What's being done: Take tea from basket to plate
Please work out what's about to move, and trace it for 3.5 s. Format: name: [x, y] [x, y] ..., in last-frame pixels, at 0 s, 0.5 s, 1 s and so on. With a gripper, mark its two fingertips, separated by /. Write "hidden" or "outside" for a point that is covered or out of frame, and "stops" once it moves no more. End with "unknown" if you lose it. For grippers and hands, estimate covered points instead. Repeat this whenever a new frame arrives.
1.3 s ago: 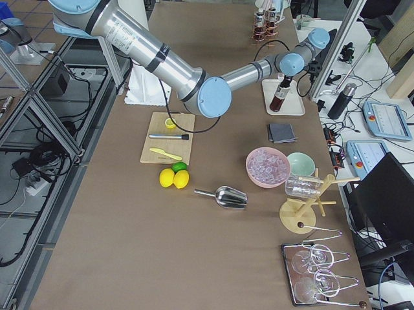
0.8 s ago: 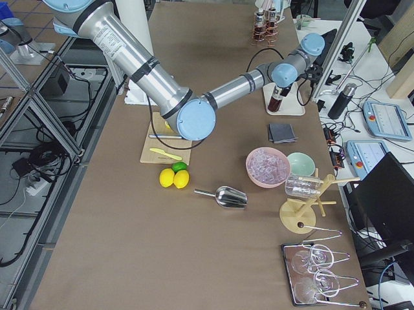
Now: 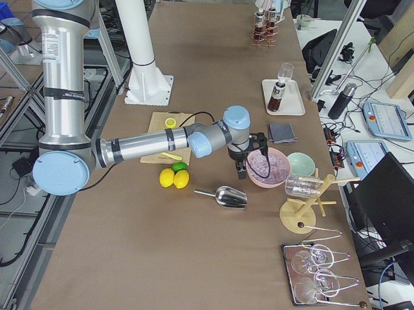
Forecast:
robot's right gripper: [239, 157]/[242, 175] [234, 188]/[239, 209] [240, 185]/[242, 207] [237, 188]/[238, 211] stops

